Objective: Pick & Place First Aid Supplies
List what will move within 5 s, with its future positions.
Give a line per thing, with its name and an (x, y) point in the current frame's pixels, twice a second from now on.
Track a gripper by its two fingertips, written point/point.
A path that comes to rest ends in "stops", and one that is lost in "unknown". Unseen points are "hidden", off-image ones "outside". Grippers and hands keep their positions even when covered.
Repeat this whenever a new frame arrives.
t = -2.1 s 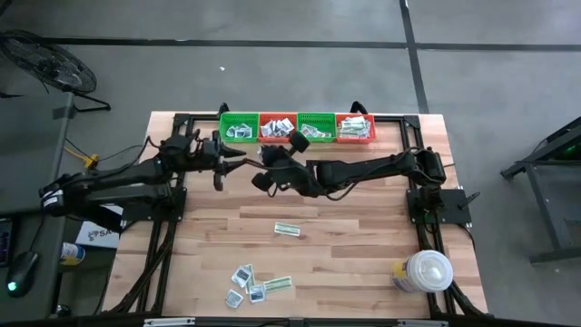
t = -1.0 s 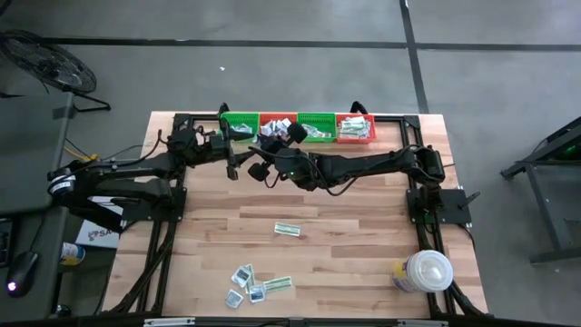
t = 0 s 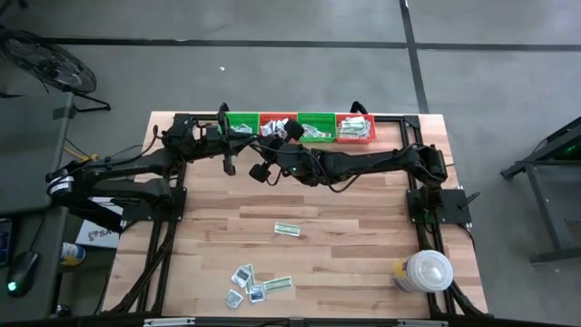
small square wipe packet: (256, 137) (260, 137) (264, 136) (273, 129) (287, 123) stops
robot's left gripper: (258, 138)/(258, 138) (259, 140)/(259, 140) (259, 136)/(259, 136) (268, 129)/(268, 129) (284, 118)/(284, 118) (280, 118)/(282, 120) (280, 101)/(281, 106) (264, 117)/(264, 122) (243, 144)/(243, 149) (232, 176)/(231, 182) (228, 195)/(225, 201)
robot's right gripper: (254, 141)/(254, 141) (254, 144)/(254, 144) (263, 141)/(266, 135) (291, 118)/(298, 109) (300, 112)/(309, 105) (303, 113)/(311, 106) (296, 132)/(302, 124) (294, 161)/(298, 152) (288, 205)/(289, 195) (283, 230)/(290, 223) (294, 232)/(304, 231)

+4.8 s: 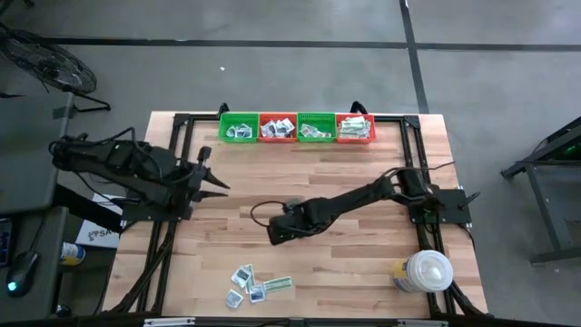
robot's left gripper: (230, 188)/(228, 194) (225, 201)/(223, 207) (224, 202)/(222, 208) (223, 201)/(221, 207) (223, 200)/(221, 206) (222, 200)/(220, 206) (222, 200)/(220, 206) (222, 200)/(220, 206) (226, 199)/(224, 205) stops
robot's right gripper: (285, 232)/(294, 229) (289, 228)/(301, 227) (288, 232)/(302, 232) (296, 235)/(304, 235) (294, 239)/(306, 239) (294, 244)/(304, 244) (299, 240)/(303, 240) (301, 239)/(301, 239) (295, 226)/(296, 226) (295, 223)/(295, 223) (322, 189)/(322, 189)

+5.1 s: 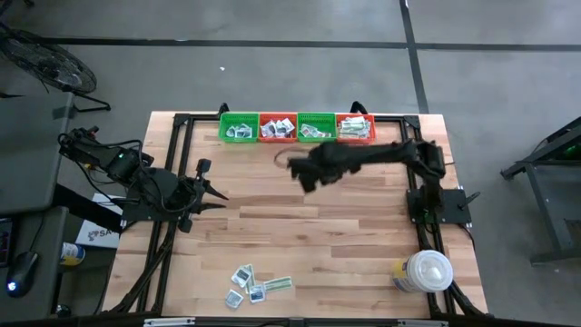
green and white wrapped bandage: hidden (340, 141) (344, 136) (349, 131) (352, 128) stops
robot's left gripper: (228, 199)/(226, 205) (228, 197)/(227, 203) (229, 188)/(229, 195) (229, 187)/(229, 193) (229, 187)/(229, 193) (229, 187)/(229, 193) (229, 187)/(228, 193) (229, 187)/(228, 193) (228, 191)/(228, 197) (233, 219)/(230, 225) (232, 236)/(229, 248)
robot's right gripper: (329, 178)/(329, 178) (355, 140)/(355, 140) (367, 122)/(367, 122) (362, 126)/(362, 126) (365, 125)/(365, 125) (364, 125)/(369, 124) (357, 123)/(363, 121) (342, 124)/(348, 121) (320, 163)/(325, 160) (323, 180)/(329, 177) (338, 165)/(344, 161)

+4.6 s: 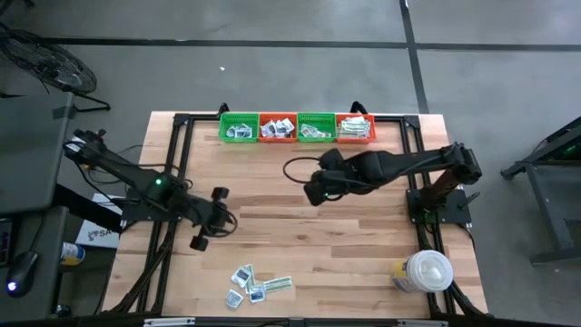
small square wipe packet: (241, 276) (241, 276) (241, 276) (241, 276) (242, 276) (245, 276) (247, 276) (248, 276) (249, 275) (253, 270) hidden
robot's left gripper: (233, 224)/(230, 231) (233, 243)/(230, 254) (235, 265)/(232, 277) (242, 266)/(241, 278) (242, 260)/(241, 271) (240, 259)/(239, 267) (240, 264)/(239, 264) (237, 264)/(237, 264) (236, 261)/(236, 261) (240, 255)/(240, 255) (260, 226)/(260, 226)
robot's right gripper: (324, 180)/(330, 176) (341, 164)/(346, 160) (342, 163)/(347, 157) (341, 164)/(346, 158) (341, 165)/(345, 159) (341, 165)/(345, 159) (344, 165)/(348, 159) (343, 165)/(347, 159) (338, 168)/(342, 161) (315, 214)/(318, 206) (311, 225)/(315, 218)

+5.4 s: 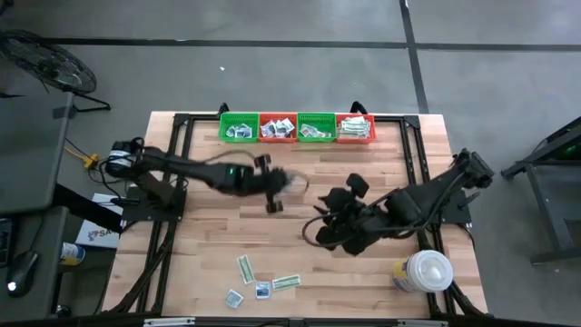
small square wipe packet: (293, 184) (279, 128) (275, 127) stops
robot's left gripper: (284, 183)/(284, 183) (274, 127)/(274, 127) (272, 124)/(272, 124) (274, 118)/(276, 122) (286, 105)/(288, 111) (277, 125)/(279, 132) (266, 198)/(268, 205) (246, 249)/(246, 256) (241, 254)/(242, 261) (238, 252)/(239, 257) (237, 253)/(237, 253)
robot's right gripper: (315, 206)/(320, 199) (321, 168)/(327, 162) (322, 149)/(328, 144) (323, 146)/(328, 141) (324, 146)/(330, 141) (338, 147)/(343, 141) (348, 169)/(352, 162) (341, 212)/(343, 205) stops

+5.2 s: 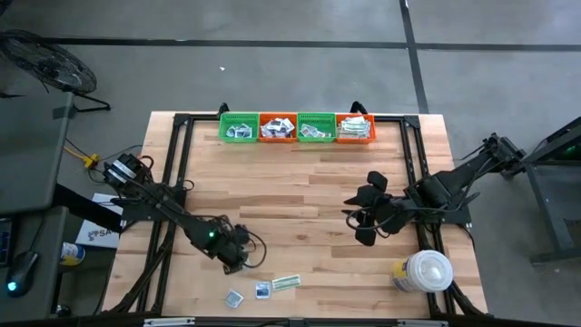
green and white wrapped bandage: (245, 255) (276, 227) (306, 198) (311, 194) (317, 192) (320, 193) (320, 193) (327, 186) (333, 173) (341, 150) (350, 132)
robot's left gripper: (236, 246)/(236, 246) (266, 230)/(266, 230) (295, 191)/(295, 191) (302, 186)/(302, 186) (306, 187)/(306, 187) (307, 188)/(307, 188) (307, 188)/(307, 188) (306, 182)/(308, 188) (280, 164)/(286, 176) (261, 153)/(267, 164) (298, 153)/(298, 165)
robot's right gripper: (343, 210)/(345, 203) (334, 213)/(336, 205) (321, 218)/(322, 210) (314, 207)/(316, 190) (315, 205)/(318, 187) (315, 199)/(318, 187) (317, 192)/(317, 191) (321, 186)/(321, 186) (334, 179)/(334, 179) (345, 152)/(345, 152) (355, 133)/(355, 133)

